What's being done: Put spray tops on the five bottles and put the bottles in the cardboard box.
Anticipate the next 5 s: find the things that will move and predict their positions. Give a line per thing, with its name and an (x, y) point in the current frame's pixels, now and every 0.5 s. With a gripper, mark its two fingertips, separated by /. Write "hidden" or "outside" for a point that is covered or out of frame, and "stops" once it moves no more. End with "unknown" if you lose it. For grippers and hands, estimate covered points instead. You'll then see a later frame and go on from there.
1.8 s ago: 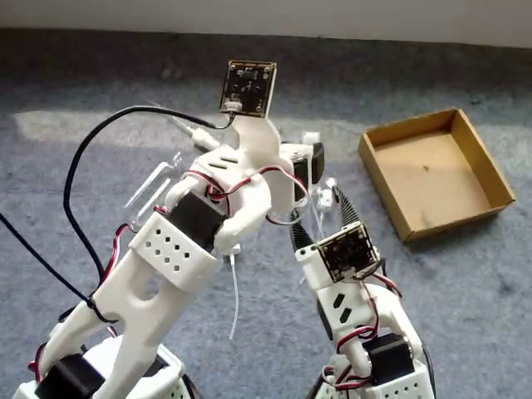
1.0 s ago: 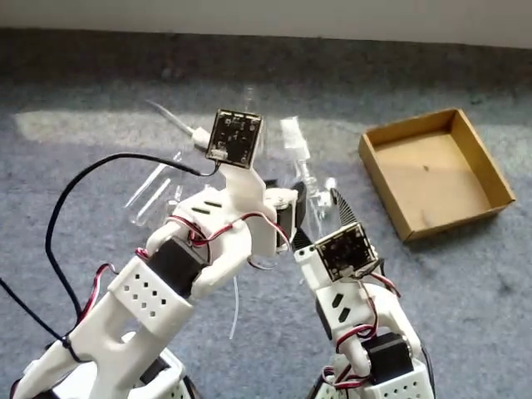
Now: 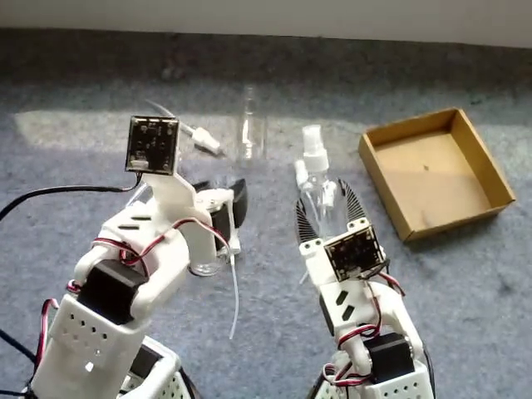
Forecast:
clear plastic bottle: (324, 206) (363, 184) (402, 163) (439, 143) (450, 134) (453, 127) (455, 117) stops
white spray top with tube: (318, 165) (361, 140) (405, 114) (450, 92) (462, 91) (464, 89) (467, 81) (467, 80) (464, 83) stops
left gripper: (209, 181)/(244, 179) (206, 199)/(236, 199) (204, 218)/(228, 218) (202, 227)/(224, 229) (202, 226)/(224, 226) (202, 225)/(224, 225) (205, 223)/(225, 223) stops
right gripper: (299, 199)/(341, 180) (337, 171)/(385, 157) (374, 142)/(430, 135) (414, 116)/(472, 115) (428, 113)/(480, 114) (432, 110)/(479, 112) (437, 101)/(481, 104) (439, 98)/(481, 101) stops

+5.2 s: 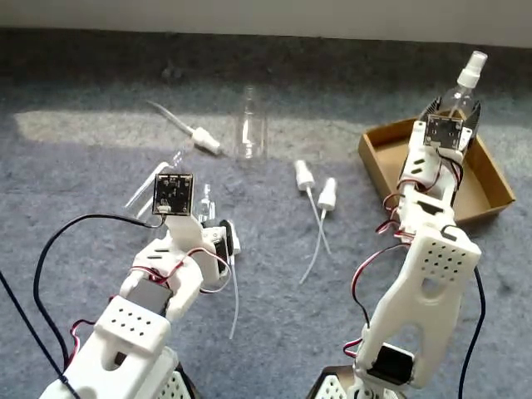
clear plastic bottle: (454, 115) (453, 126) (450, 135) (452, 138) (456, 141) stops
white spray top with tube: (465, 85) (464, 95) (463, 105) (469, 107) (475, 110) stops
left gripper: (208, 221)/(226, 220) (208, 221)/(226, 220) (208, 221)/(226, 220) (208, 221)/(226, 220) (208, 221)/(226, 220) (208, 221)/(226, 220) (206, 220)/(223, 219) (171, 210)/(189, 206) (140, 213)/(160, 206) (115, 233)/(135, 229) (112, 240)/(131, 236)
right gripper: (439, 97)/(479, 101) (434, 110)/(481, 115) (432, 115)/(480, 119) (435, 121)/(487, 127) (444, 126)/(502, 136) (445, 130)/(506, 140) (446, 133)/(513, 143) (446, 152)/(520, 164) (397, 180)/(467, 183) (311, 196)/(371, 182) (269, 200)/(325, 189)

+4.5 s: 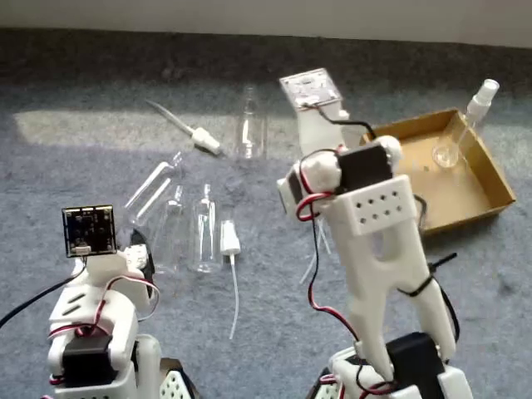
clear plastic bottle: (205, 231) (205, 231) (205, 231) (205, 231) (205, 231) (201, 233) (199, 217) (239, 175) (279, 162) (291, 190) (296, 228)
left gripper: (116, 233)/(136, 229) (112, 239)/(132, 236) (109, 246)/(128, 242) (106, 253)/(124, 249) stops
right gripper: (313, 195)/(374, 181) (272, 199)/(328, 189) (231, 204)/(282, 197) (190, 208)/(235, 204) (187, 229)/(227, 229) (188, 230)/(219, 231) (185, 212)/(216, 214) (221, 174)/(254, 169) (260, 163)/(296, 155) (273, 193)/(307, 182) (281, 233)/(310, 219)

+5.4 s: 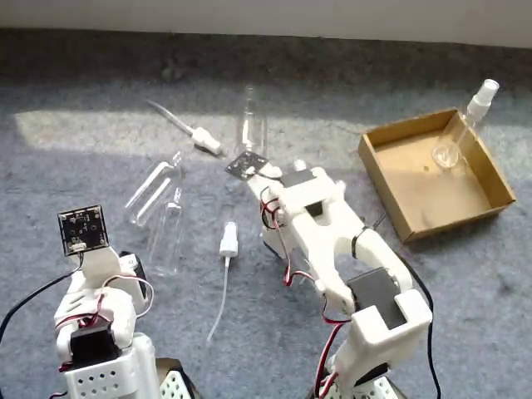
clear plastic bottle: (294, 253) (293, 254) (306, 263) (306, 263) (307, 264) (329, 235) (337, 232) (342, 237) (338, 228) (332, 234) (331, 229)
left gripper: (106, 254)/(125, 251) (106, 254)/(125, 251) (106, 254)/(125, 251) (108, 253)/(126, 250) (108, 253)/(126, 250) (120, 254)/(139, 252) (126, 247)/(145, 245) (129, 238)/(149, 235) (134, 228)/(155, 223) (179, 234)/(203, 236) (198, 234)/(240, 238)
right gripper: (280, 259)/(307, 241) (279, 260)/(306, 243) (292, 269)/(318, 252) (292, 269)/(318, 252) (292, 271)/(320, 253) (311, 248)/(347, 224) (316, 242)/(356, 219) (317, 242)/(359, 221) (308, 226)/(350, 210) (305, 234)/(346, 217) (303, 226)/(345, 211)

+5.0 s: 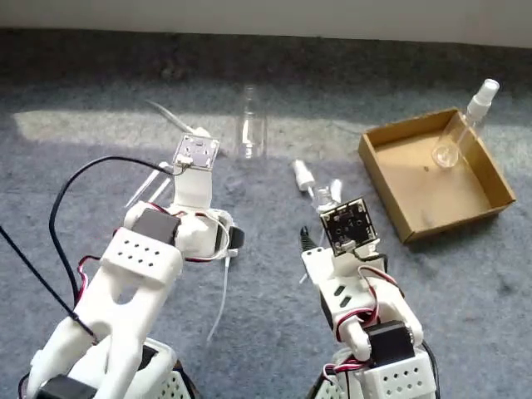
clear plastic bottle: (331, 229) (324, 233) (324, 233) (324, 233) (324, 233) (313, 227) (294, 215) (288, 212) (291, 217) (280, 216) (280, 216)
white spray top with tube: (226, 263) (226, 263) (225, 263) (222, 262) (220, 223) (213, 188) (206, 139) (223, 115) (253, 115) (248, 92) (250, 106)
left gripper: (198, 234)/(240, 238) (209, 238)/(247, 241) (214, 240)/(246, 242) (218, 241)/(235, 243) (216, 196)/(234, 196) (200, 155)/(228, 154) (186, 106)/(221, 106) (200, 83)/(239, 86) (228, 82)/(273, 90) (219, 68)/(268, 72) (227, 79)/(267, 81)
right gripper: (303, 226)/(345, 211) (299, 231)/(338, 215) (299, 231)/(338, 215) (299, 231)/(338, 215) (299, 231)/(338, 215) (287, 225)/(324, 206) (268, 211)/(304, 189) (263, 208)/(300, 185) (266, 213)/(304, 191) (254, 215)/(293, 190) (254, 214)/(292, 190)

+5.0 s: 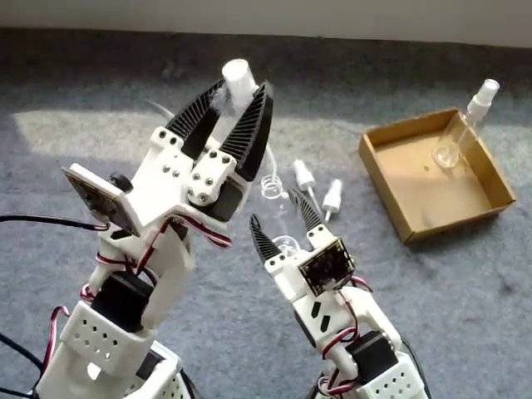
clear plastic bottle: (280, 216) (285, 215) (288, 218) stops
white spray top with tube: (250, 106) (267, 147) (273, 167) (276, 178) (279, 183) (282, 188) (283, 190) (282, 189) (281, 194) (284, 185) (282, 181)
left gripper: (227, 79)/(267, 81) (249, 121)/(282, 125) (256, 144)/(287, 149) (260, 157)/(291, 163) (263, 161)/(295, 168) (266, 166)/(299, 173) (266, 168)/(300, 176) (266, 168)/(298, 178) (267, 172)/(298, 185) (274, 168)/(300, 174) (271, 165)/(297, 168)
right gripper: (254, 214)/(292, 190) (256, 212)/(295, 187) (259, 216)/(298, 190) (262, 220)/(301, 193) stops

